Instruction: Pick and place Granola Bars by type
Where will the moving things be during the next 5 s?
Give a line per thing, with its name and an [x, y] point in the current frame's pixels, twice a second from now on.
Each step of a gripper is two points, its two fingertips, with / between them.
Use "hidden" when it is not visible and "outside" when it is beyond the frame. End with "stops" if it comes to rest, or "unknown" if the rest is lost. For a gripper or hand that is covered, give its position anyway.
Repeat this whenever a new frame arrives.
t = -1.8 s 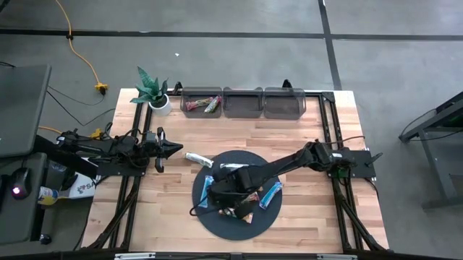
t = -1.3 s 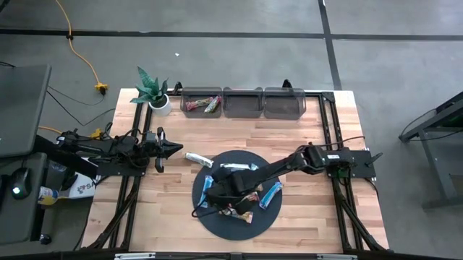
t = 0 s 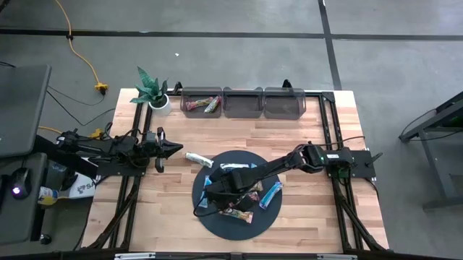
pink granola bar: [224, 202] [224, 202] [224, 202] [224, 202] [225, 203] [223, 206] [213, 195] [198, 164] [183, 134] [186, 92] [191, 76]
right gripper: [219, 198]/[224, 208] [219, 198]/[224, 207] [220, 199]/[224, 207] [221, 200]/[224, 206] [222, 201]/[225, 206] [220, 203]/[223, 208] [211, 192]/[213, 197] [196, 162]/[197, 167] [182, 131]/[182, 136] [186, 89]/[185, 94] [191, 74]/[189, 79]

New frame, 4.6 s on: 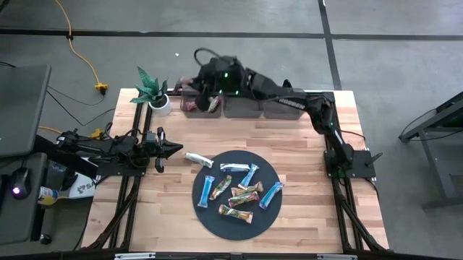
pink granola bar: [189, 82] [191, 75] [195, 92] [203, 94] [203, 100] [201, 103] stops
right gripper: [190, 79]/[188, 84] [192, 73]/[190, 78] [198, 91]/[196, 96] [205, 92]/[203, 97] [206, 98]/[204, 103] [205, 101]/[203, 106] [205, 100]/[201, 110] [199, 105]/[196, 117] [195, 128]/[194, 141] [197, 153]/[196, 165] [199, 159]/[198, 170]

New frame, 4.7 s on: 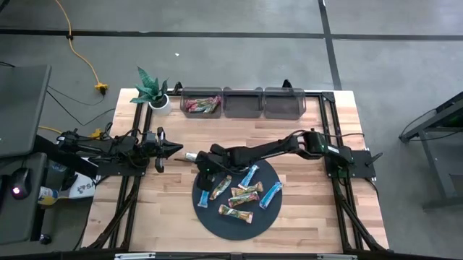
white granola bar: [199, 159] [199, 159] [199, 159] [199, 159] [199, 159] [199, 161] [199, 161] [197, 152] [195, 137] [192, 123] [204, 102]
right gripper: [198, 160]/[198, 171] [200, 158]/[199, 169] [202, 157]/[200, 167] [203, 156]/[201, 166] [203, 158]/[201, 165] [203, 159]/[202, 165] [203, 159]/[202, 164] [202, 150]/[201, 155] [199, 136]/[198, 141] [197, 122]/[195, 128] [208, 101]/[206, 107]

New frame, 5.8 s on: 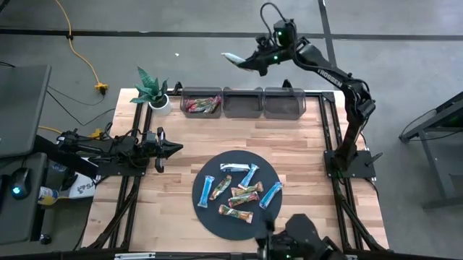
white granola bar: [237, 61] [238, 79] [241, 97] [242, 102] [243, 107] [245, 110] stops
right gripper: [240, 61]/[237, 66] [242, 77]/[241, 83] [246, 94]/[246, 100] [245, 94]/[245, 102] [245, 95]/[244, 105] [243, 101]/[243, 113] [236, 130]/[238, 142] [238, 157]/[240, 168] [239, 164]/[241, 175] stops

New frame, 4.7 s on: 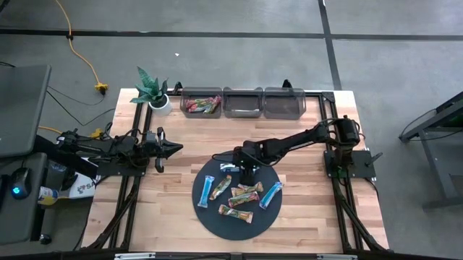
blue and white granola bar: [235, 167] [235, 169] [235, 170] [232, 167] [215, 155] [225, 128] [240, 103] [254, 105] [268, 107] [279, 109] [280, 110]
right gripper: [240, 164]/[241, 174] [240, 165]/[241, 173] [240, 167]/[241, 173] [236, 164]/[237, 170] [221, 153]/[220, 159] [230, 126]/[230, 131] [245, 101]/[244, 106] [256, 102]/[255, 108] [267, 104]/[265, 110] [276, 105]/[273, 112] [276, 101]/[272, 111]

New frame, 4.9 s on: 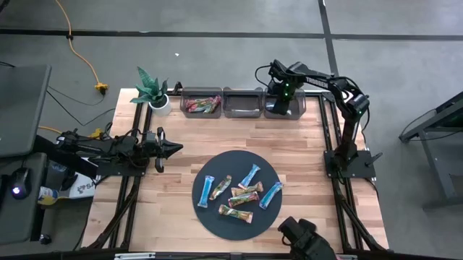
right gripper: [276, 103]/[272, 113] [276, 94]/[272, 103] [265, 114]/[265, 124] [255, 134]/[258, 144] [254, 151]/[259, 161] [256, 167]/[261, 178] [258, 183]/[264, 195] [255, 188]/[260, 199] [254, 191]/[259, 200] stops

